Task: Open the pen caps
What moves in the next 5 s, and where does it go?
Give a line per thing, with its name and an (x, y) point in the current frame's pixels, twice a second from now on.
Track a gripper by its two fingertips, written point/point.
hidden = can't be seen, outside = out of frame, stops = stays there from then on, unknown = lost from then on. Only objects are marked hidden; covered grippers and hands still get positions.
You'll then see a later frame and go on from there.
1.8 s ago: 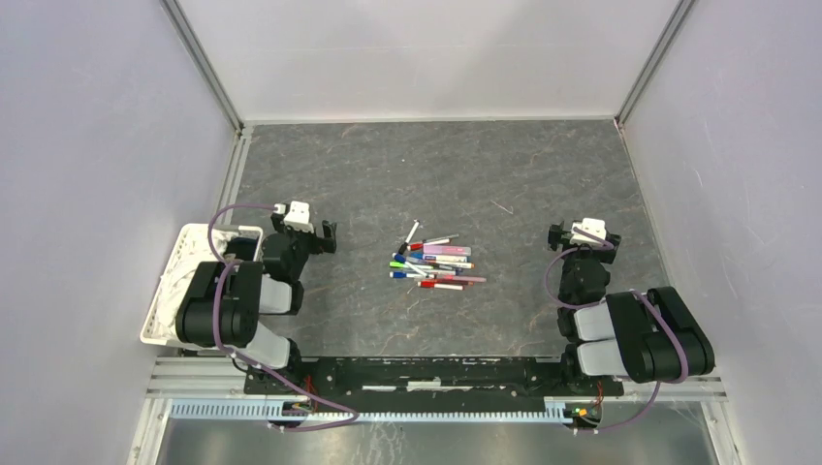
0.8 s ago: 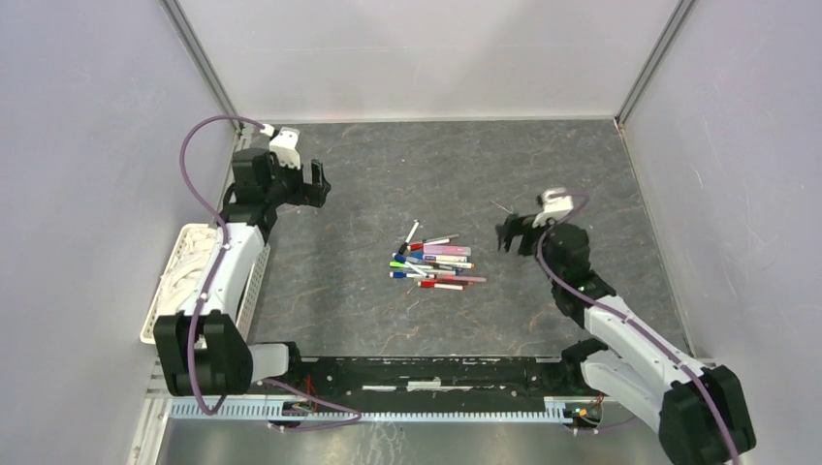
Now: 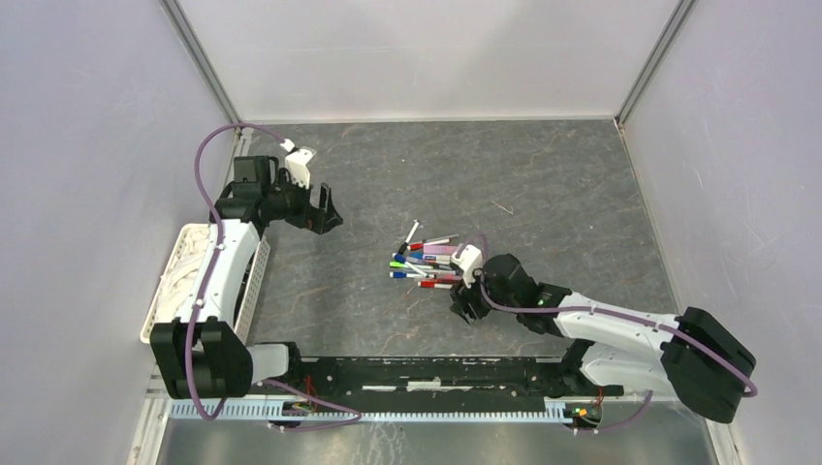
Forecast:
white marker with black tip: (408, 236) (408, 236) (408, 236) (406, 235) (401, 233) (401, 232) (402, 232) (401, 231) (403, 226) (393, 251) (383, 277)
black marker cap: (402, 248) (402, 248) (402, 248) (397, 244) (389, 238) (389, 238) (389, 238) (388, 233) (390, 224) (378, 247) (365, 272)
robot's left gripper: (314, 208)/(341, 219) (321, 216)/(345, 228) (323, 221)/(346, 234) (323, 221)/(346, 235) (322, 219)/(345, 234) (325, 219)/(346, 236) (326, 218)/(346, 236) (326, 217)/(346, 235) (326, 218)/(345, 237) (340, 241)/(348, 267) (362, 258)/(359, 283)
robot's right gripper: (450, 307)/(462, 291) (440, 261)/(448, 251) (417, 233)/(428, 220) (404, 245)/(415, 235) (396, 236)/(408, 226) (393, 222)/(402, 203) (401, 238)/(405, 220) (400, 233)/(402, 226) (402, 224)/(402, 224) (397, 228)/(397, 228) (379, 276)/(379, 276)

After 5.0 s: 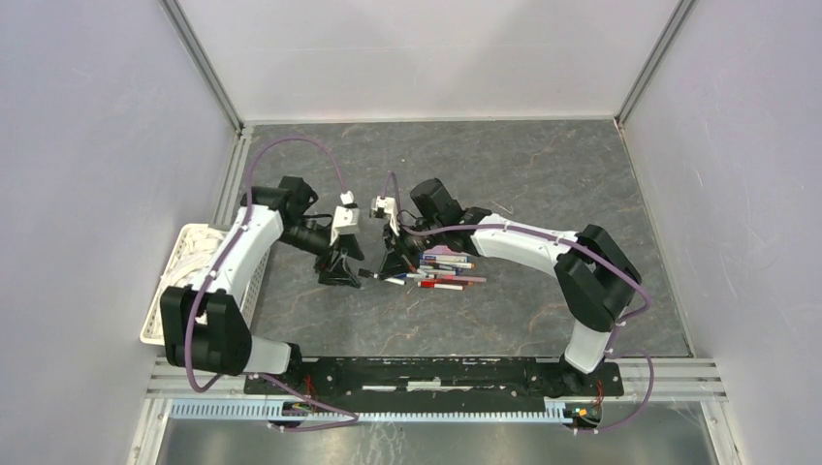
white marker with black tip: (383, 277) (382, 278) (382, 278) (388, 276) (419, 275) (437, 275) hidden hidden (525, 252) stops
black marker cap: (365, 272) (364, 273) (363, 274) hidden hidden hidden hidden hidden (352, 248) stops
robot's left gripper: (364, 259)/(361, 284) (369, 259)/(368, 281) (369, 270)/(369, 277) (371, 276)/(371, 277) (366, 260)/(366, 262) (358, 258)/(358, 259) (358, 252)/(359, 253) (354, 243)/(361, 256) (355, 206)/(372, 233) (338, 181)/(361, 210) (340, 202)/(361, 229)
robot's right gripper: (379, 276)/(379, 276) (377, 277)/(377, 277) (377, 275)/(377, 275) (376, 283)/(376, 281) (394, 273)/(394, 273) (459, 247)/(459, 247) (524, 244)/(524, 244) (523, 243)/(532, 242) (517, 242)/(535, 239) (445, 219)/(456, 207) (433, 245)/(438, 236)

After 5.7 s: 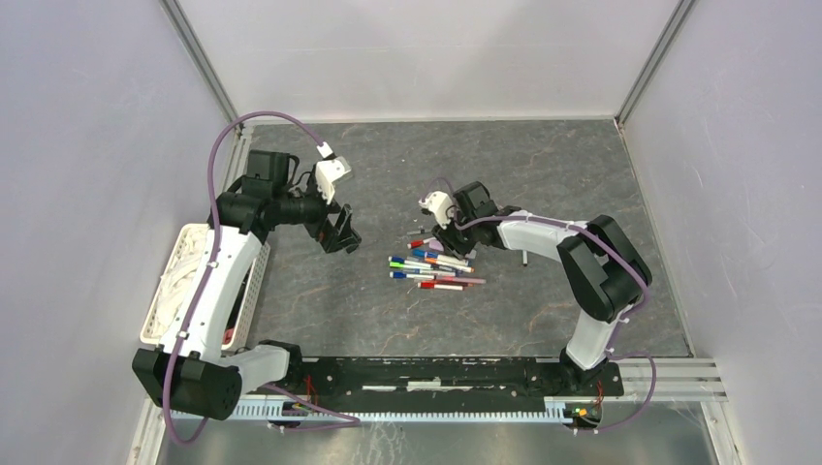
pink highlighter: (452, 249) (447, 253) (422, 257) (397, 261) (390, 268) (384, 273) (385, 275) (393, 279) (395, 279) (396, 280) (407, 277)
pink highlighter cap: (435, 245) (433, 246) (407, 250) (382, 253) (375, 260) hidden hidden (376, 275) (378, 275) (379, 276) (364, 263)
robot's left gripper: (342, 210)/(360, 238) (344, 215)/(360, 244) (357, 236)/(365, 266) (373, 248)/(375, 278) (365, 240)/(367, 278) (363, 257)/(360, 279) (365, 268)/(363, 277) (379, 279)/(378, 287) (380, 277)/(380, 286) (382, 277)/(381, 284) (384, 273)/(383, 280)
robot's right gripper: (446, 252)/(451, 244) (452, 256)/(455, 251) (431, 247)/(434, 242) (396, 266)/(396, 261) (387, 272)/(387, 268) (374, 271)/(374, 268) (374, 276)/(375, 273) (386, 278)/(388, 266) (390, 279)/(390, 279) stops

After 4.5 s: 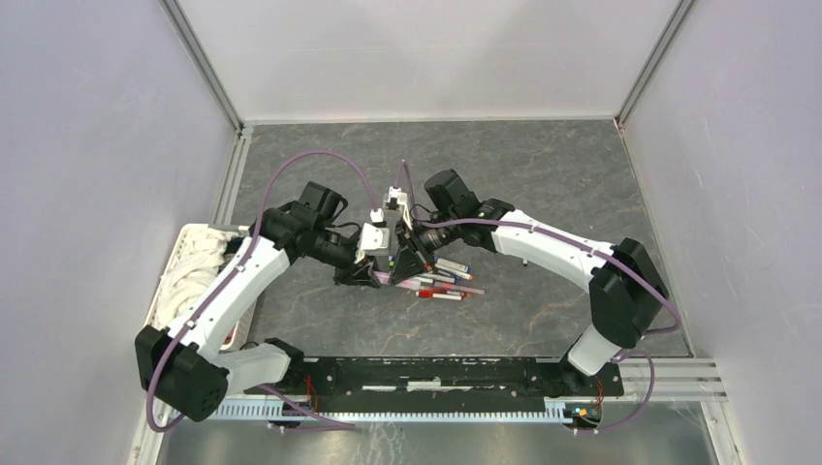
pink highlighter: (396, 280) (408, 277) (422, 273) (453, 262) (530, 238) (551, 254) (542, 253) (543, 253) (543, 253) (543, 253) hidden
pink highlighter cap: (379, 276) (362, 262) (343, 246) (335, 246) (348, 272) hidden (342, 277) stops
robot's left gripper: (382, 277)/(381, 284) (384, 273)/(383, 280) (379, 265)/(379, 272) (338, 247)/(339, 254) (351, 271)/(353, 277) (350, 268)/(352, 277) (356, 242)/(363, 265) (352, 209)/(364, 240) (337, 203)/(353, 234) (339, 212)/(354, 242) (339, 215)/(353, 245)
robot's right gripper: (390, 279)/(390, 279) (388, 283)/(388, 279) (389, 274)/(389, 272) (436, 267)/(437, 265) (537, 247)/(540, 247) (545, 252)/(548, 252) (537, 247)/(549, 247) (512, 216)/(532, 212) (433, 207)/(445, 192) (419, 223)/(426, 207) (424, 227)/(430, 215)

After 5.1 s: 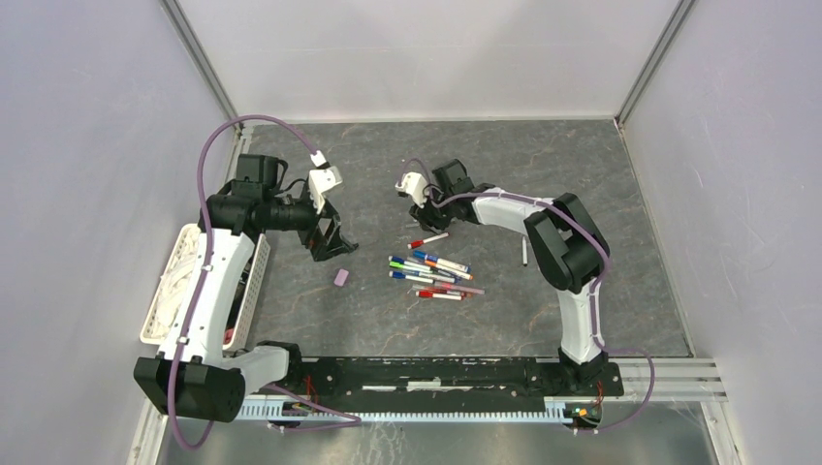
thin grey pen: (430, 222) (434, 223) (414, 250) (393, 275) (386, 275) (386, 274) (402, 281) (439, 290) (497, 242) (522, 240) (530, 252)
clear pen cap: (414, 225) (417, 218) (396, 244) (374, 270) (366, 270) hidden hidden hidden hidden hidden (350, 261)
robot's left gripper: (339, 216)/(353, 247) (339, 221)/(352, 252) (347, 234)/(353, 267) (355, 240)/(356, 273) (368, 266)/(365, 287) (369, 276)/(369, 276) (370, 278)/(370, 279) (344, 257)/(344, 257) (359, 264)/(359, 265) (357, 257)/(360, 272) (363, 215)/(371, 246)
robot's right gripper: (425, 227)/(430, 216) (434, 222)/(434, 222) (425, 212)/(425, 212) (396, 277)/(396, 277) (383, 273)/(383, 273) (378, 281)/(380, 276) (380, 284)/(380, 284) (423, 290)/(423, 290) (494, 234)/(494, 234) (522, 235)/(522, 235) (531, 240)/(531, 240)

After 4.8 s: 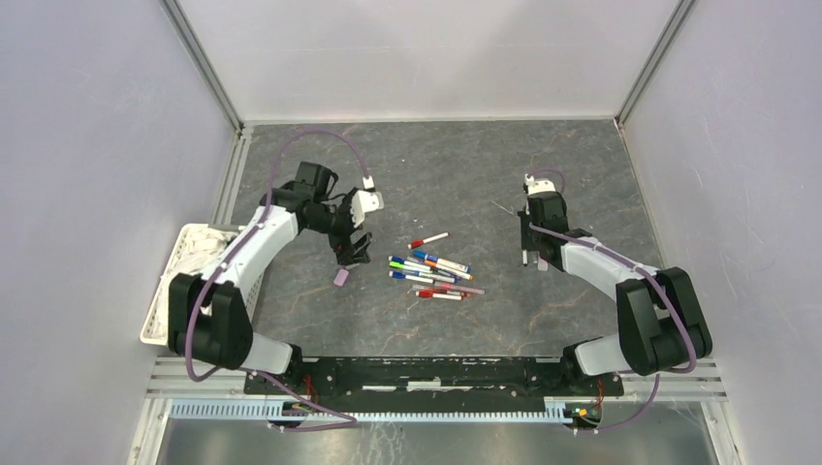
white marker with red cap: (428, 240) (428, 240) (428, 240) (428, 240) (428, 240) (428, 240) (428, 239) (424, 236) (402, 266) (390, 270) (387, 268)
robot's left gripper: (363, 229)/(370, 259) (347, 195)/(364, 225) (335, 193)/(357, 223) (342, 206)/(362, 233) (350, 219)/(365, 246) (348, 218)/(362, 247) (348, 219)/(361, 249) (355, 235)/(363, 265) (373, 251)/(373, 279) (379, 262)/(378, 275) (380, 269)/(380, 272)
robot's right gripper: (529, 236)/(529, 236) (528, 245)/(534, 245) (504, 212)/(539, 210) (464, 225)/(491, 211) (437, 231)/(451, 210) (428, 247)/(435, 229) (430, 239)/(430, 239) (426, 237)/(426, 237) (402, 272)/(402, 272) (386, 266)/(386, 266) (382, 276)/(383, 267)

